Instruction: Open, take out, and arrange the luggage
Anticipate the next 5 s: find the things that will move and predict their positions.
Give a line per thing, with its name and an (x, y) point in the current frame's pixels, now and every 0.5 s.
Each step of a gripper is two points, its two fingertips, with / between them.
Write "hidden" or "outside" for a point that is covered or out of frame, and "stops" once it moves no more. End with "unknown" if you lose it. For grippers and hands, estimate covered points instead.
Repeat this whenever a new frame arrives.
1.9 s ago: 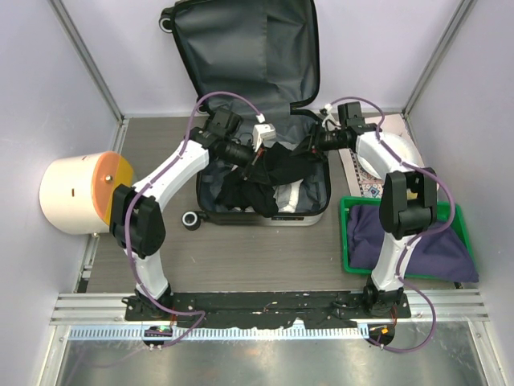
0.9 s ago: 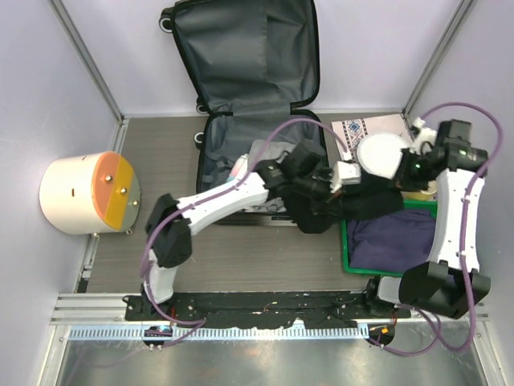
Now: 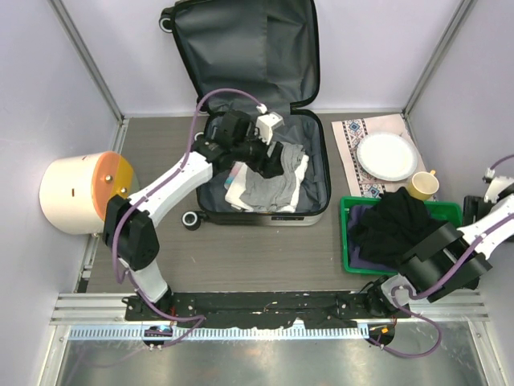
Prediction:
gray garment: (271, 175) (271, 175) (271, 175) (271, 175) (272, 174) (273, 172) (272, 183) (272, 186) (285, 180) (324, 184) (362, 202)
robot's left gripper: (271, 161)/(283, 172) (245, 163)/(259, 171) (244, 140)/(261, 141) (252, 140)/(268, 139) (272, 139)/(273, 139) (278, 146)/(278, 146) (275, 181)/(275, 181) (275, 175)/(275, 175) (264, 154)/(270, 174) (244, 158)/(256, 174) (242, 157)/(255, 174)
robot's right gripper: (460, 233)/(488, 237) (350, 147)/(369, 143) (292, 143)/(309, 143) (289, 146)/(305, 146) (295, 138)/(312, 138) (306, 146)/(322, 137) (292, 177)/(296, 152) (284, 186)/(284, 165) (302, 159)/(302, 159) (353, 164)/(354, 164) (407, 197)/(408, 196)

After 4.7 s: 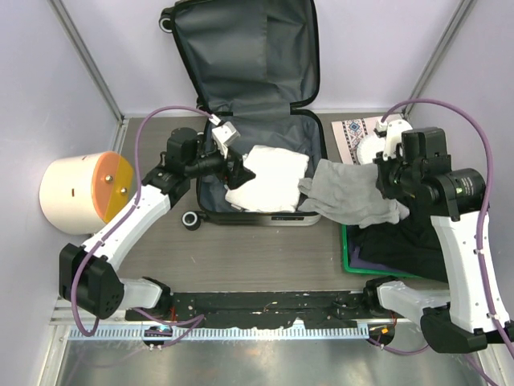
gray garment: (351, 193) (373, 211) (392, 221) (404, 229) stops
white towel: (267, 179) (267, 179) (267, 179) (267, 179) (267, 179) (267, 179) (267, 179) (267, 179) (279, 169) (327, 182) (381, 204)
robot's left gripper: (242, 158)/(255, 174) (243, 156)/(256, 172) (243, 157)/(256, 172) (244, 157)/(259, 169) (251, 159)/(268, 166) (217, 154)/(233, 159) (215, 161)/(231, 167) (215, 161)/(231, 168) (214, 160)/(230, 168) (212, 166)/(228, 175) (215, 164)/(230, 173)
robot's right gripper: (379, 184)/(380, 184) (426, 209)/(427, 208) (451, 221)/(452, 221) (433, 221)/(462, 211) (354, 142)/(377, 130) (283, 147)/(298, 137) (277, 165)/(288, 156) (279, 166)/(282, 164) (289, 157)/(291, 156) (358, 167)/(360, 168) (405, 215)/(409, 215)

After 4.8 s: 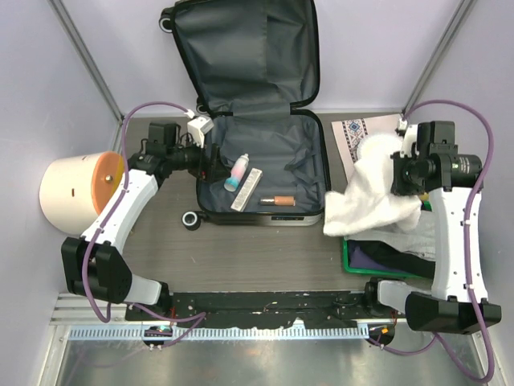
white towel: (371, 195) (403, 224) (412, 229) stops
robot's left gripper: (214, 165)/(230, 174) (215, 164)/(230, 173) (193, 171)/(213, 178) (132, 166)/(160, 167) (126, 158)/(152, 158) (91, 169)/(112, 162) (66, 185)/(93, 173) (79, 196)/(104, 184) (79, 192)/(107, 182) (77, 182)/(106, 176) (76, 185)/(106, 180)
robot's right gripper: (395, 191)/(399, 191) (440, 236)/(444, 236) (426, 218)/(457, 222) (366, 155)/(393, 151) (248, 147)/(263, 137) (176, 170)/(185, 163) (163, 167)/(171, 161) (174, 162)/(182, 157) (180, 158)/(189, 153) (183, 161)/(191, 157) (183, 161)/(192, 157)

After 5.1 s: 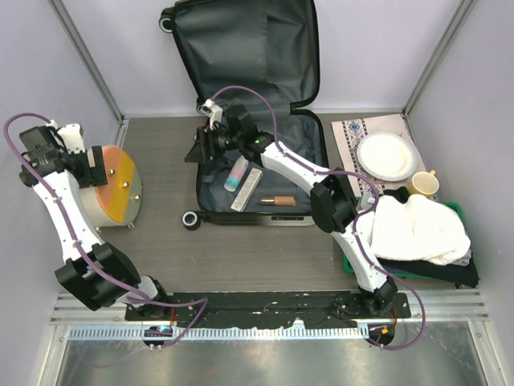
round cream organizer with colored drawers: (92, 187) (98, 179) (110, 175) (119, 175) (127, 176) (128, 176) (132, 174) (135, 172) stops
robot's left gripper: (76, 185)/(106, 181) (90, 178)/(114, 176) (110, 171)/(127, 170) (121, 171)/(138, 170) (111, 160)/(138, 155) (86, 154)/(112, 143) (99, 146)/(122, 138) (96, 143)/(121, 136) (102, 144)/(125, 138) (117, 159)/(139, 155) (114, 159)/(136, 155)
robot's right gripper: (184, 161)/(193, 157) (185, 161)/(194, 157) (187, 160)/(196, 156) (186, 157)/(195, 153) (178, 161)/(186, 157) (172, 160)/(180, 156) (169, 161)/(177, 154) (160, 165)/(166, 156) (158, 167)/(162, 162) (157, 163)/(162, 158) (161, 158)/(163, 156)

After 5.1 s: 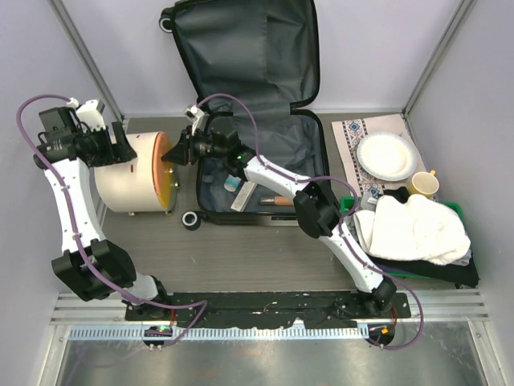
slim white box: (247, 190) (247, 190) (247, 190) (247, 190) (246, 190) (246, 193) (249, 195) (249, 196) (253, 192) (241, 132) (204, 123)
pink and blue bottle: (236, 173) (236, 173) (236, 173) (236, 173) (237, 174) (237, 173) (243, 173) (240, 173) (236, 172) (227, 163) (234, 163)
robot's right gripper: (162, 158)/(165, 155) (178, 157)/(180, 154) (203, 150)/(211, 148) (233, 157)/(250, 157) (232, 166)/(249, 167) (226, 172)/(243, 173) (263, 164)/(276, 156) (259, 200)/(254, 183) (270, 197)/(269, 193) (251, 134)/(254, 129) (203, 140)/(209, 139)

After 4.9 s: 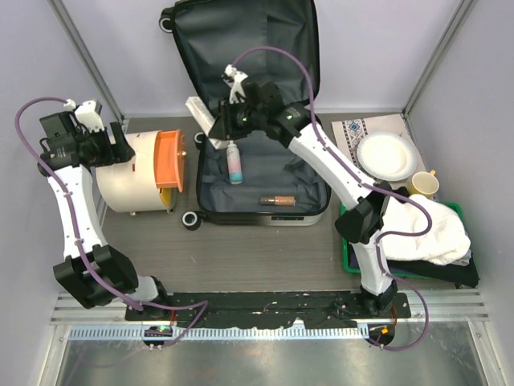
slim white box: (206, 123) (180, 127) (169, 138) (167, 147) (167, 156) (167, 158) hidden hidden hidden hidden hidden
robot's right gripper: (209, 136)/(215, 135) (177, 138)/(184, 140) (163, 152)/(170, 153) (153, 146)/(170, 150) (161, 141)/(176, 142) (203, 130)/(206, 129) (167, 165)/(170, 164) (160, 161)/(169, 160) (174, 155)/(182, 160) (166, 162)/(174, 167) (159, 170)/(166, 174)

